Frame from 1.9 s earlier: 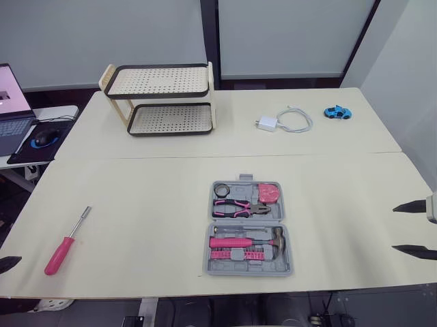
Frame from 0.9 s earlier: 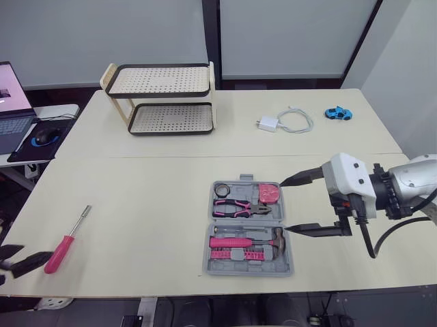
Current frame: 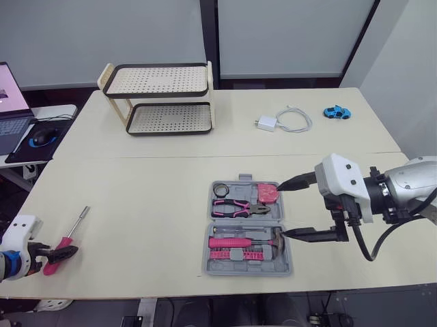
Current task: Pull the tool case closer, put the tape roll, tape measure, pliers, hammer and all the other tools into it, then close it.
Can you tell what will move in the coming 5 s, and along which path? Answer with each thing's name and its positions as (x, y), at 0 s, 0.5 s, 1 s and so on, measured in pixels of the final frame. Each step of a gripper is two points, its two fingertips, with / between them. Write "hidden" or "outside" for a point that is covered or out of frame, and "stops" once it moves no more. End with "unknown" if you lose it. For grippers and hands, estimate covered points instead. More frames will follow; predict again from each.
pink-handled screwdriver: (66, 243) (71, 242) (94, 243) (124, 243) (138, 234) (140, 235) (139, 236) (139, 236) (139, 233) (143, 230) (171, 231)
left gripper: (79, 248)/(52, 248) (79, 244)/(65, 244) (100, 244)/(91, 242) (131, 245)/(122, 241) (150, 238)/(137, 230) (147, 243)/(129, 230) (137, 245)/(117, 231) (148, 239)/(128, 225) (149, 235)/(135, 226) (149, 232)/(142, 227) (172, 236)/(170, 226)
right gripper: (276, 189)/(280, 234) (279, 191)/(283, 235) (281, 194)/(285, 239) (283, 196)/(287, 241) (283, 198)/(287, 242) (282, 196)/(285, 239) (278, 194)/(281, 238) (277, 194)/(280, 238) (277, 193)/(280, 238) (281, 195)/(284, 240) (305, 210)/(305, 253)

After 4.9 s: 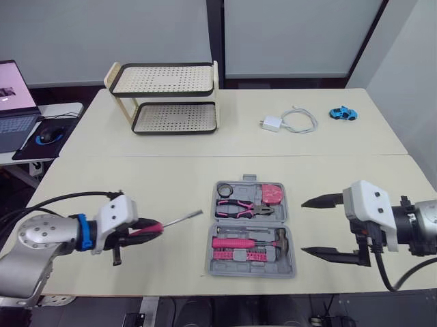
pink-handled screwdriver: (160, 227) (216, 245) (233, 255) (250, 265) stops
left gripper: (163, 232)/(160, 223) (212, 252)/(213, 240) (230, 261)/(230, 251) (247, 270)/(247, 261) (246, 270)/(245, 262) (246, 269)/(245, 260) (244, 270)/(244, 252) (243, 270)/(242, 244) (242, 271)/(240, 236) (240, 268)/(239, 255) (241, 267)/(240, 264)
right gripper: (301, 206)/(300, 249) (321, 228)/(324, 272) (320, 230)/(322, 274) (319, 232)/(319, 276) (318, 232)/(318, 275) (318, 232)/(318, 275) (317, 231)/(316, 274) (316, 230)/(315, 273) (315, 229)/(314, 272) (313, 226)/(311, 269) (312, 226)/(310, 269)

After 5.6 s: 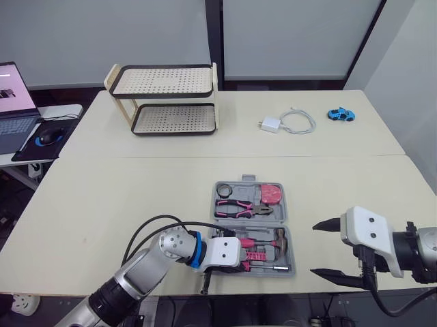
pink-handled screwdriver: (248, 266) (248, 266) (248, 266) (248, 266) (248, 266) (247, 267) (247, 272) (249, 281) stops
grey tool case: (249, 228) (249, 228) (249, 228) (249, 228) (249, 228) (250, 229) (249, 233) (251, 240) stops
left gripper: (245, 269)/(244, 266) (228, 239)/(227, 236) (210, 223)/(209, 221) (208, 220)/(207, 218) (215, 219)/(214, 218) (218, 221)/(217, 220) (218, 225)/(216, 224) (218, 232)/(216, 231) (218, 234)/(216, 232) (218, 234)/(217, 232) (201, 239)/(200, 236)
right gripper: (312, 228)/(310, 270) (317, 215)/(311, 254) (314, 221)/(310, 237) (301, 228)/(300, 229) (289, 225)/(288, 226) (282, 222)/(281, 224) (282, 225)/(280, 226) (283, 231)/(281, 232) (283, 231)/(281, 232) (288, 234)/(287, 235) (304, 227)/(303, 229)

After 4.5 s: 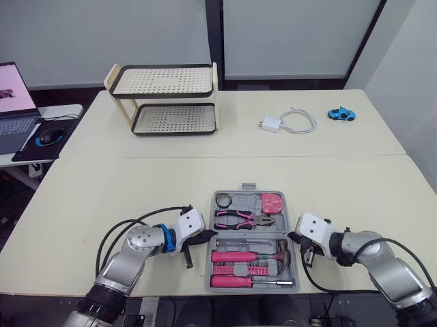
left gripper: (218, 234)/(217, 232) (201, 239)/(200, 236) (197, 255)/(196, 253) (220, 266)/(219, 263) (223, 266)/(222, 263) (226, 266)/(226, 263) (229, 265)/(229, 262) (226, 270)/(225, 267) stops
right gripper: (288, 234)/(287, 235) (304, 227)/(303, 229) (321, 223)/(320, 225) (321, 221)/(319, 224) (322, 216)/(314, 222) (322, 211)/(309, 221) (323, 208)/(304, 221) (323, 212)/(305, 225) (321, 207)/(302, 219) (289, 207)/(281, 208) (276, 205)/(265, 203)

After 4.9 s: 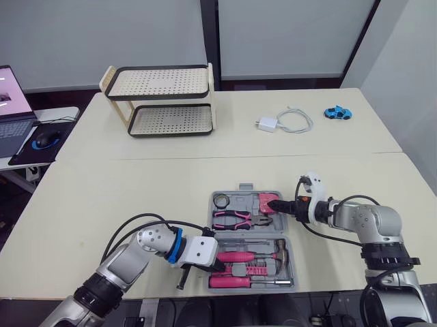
grey tool case: (249, 242) (247, 242) (245, 240) stops
left gripper: (225, 270)/(225, 268) (223, 271)/(223, 268) (223, 272)/(222, 269) (222, 274)/(221, 271) (221, 276)/(220, 273) (220, 279)/(219, 276) (220, 279)/(219, 277) (220, 279)/(219, 277) (214, 257)/(213, 254) (199, 245)/(198, 242) (203, 242)/(202, 240)
right gripper: (277, 206)/(267, 204) (272, 203)/(259, 199) (270, 201)/(257, 198) (269, 201)/(255, 199) (267, 200)/(253, 200) (264, 200)/(250, 198) (258, 191)/(243, 196) (260, 191)/(244, 201) (274, 189)/(259, 201) (286, 193)/(269, 211) (283, 203)/(272, 215)

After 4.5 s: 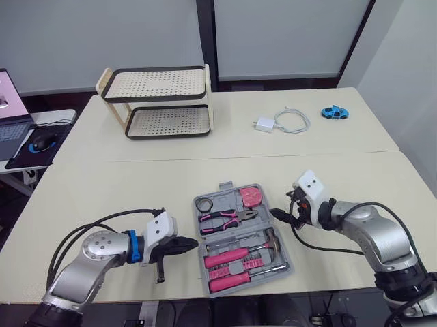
pink-handled screwdriver: (247, 277) (247, 277) (248, 277) (249, 277) (248, 281) (250, 287) stops
grey tool case: (241, 239) (242, 239) (243, 238) (246, 238) (250, 240) (251, 244) stops
left gripper: (199, 245)/(198, 242) (203, 242)/(202, 240) (207, 240)/(205, 238) (210, 237)/(209, 236) (217, 234)/(215, 232) (216, 237)/(214, 236) (207, 232)/(206, 230) (199, 226)/(199, 224) (234, 254)/(233, 251) (232, 265)/(231, 262) (238, 274)/(238, 271)
right gripper: (286, 193)/(269, 211) (283, 203)/(272, 215) (280, 213)/(274, 220) (279, 221)/(277, 223) (283, 231)/(282, 233) (287, 235)/(285, 236) (297, 232)/(296, 234) (308, 230)/(307, 232) (306, 222)/(305, 224) stops

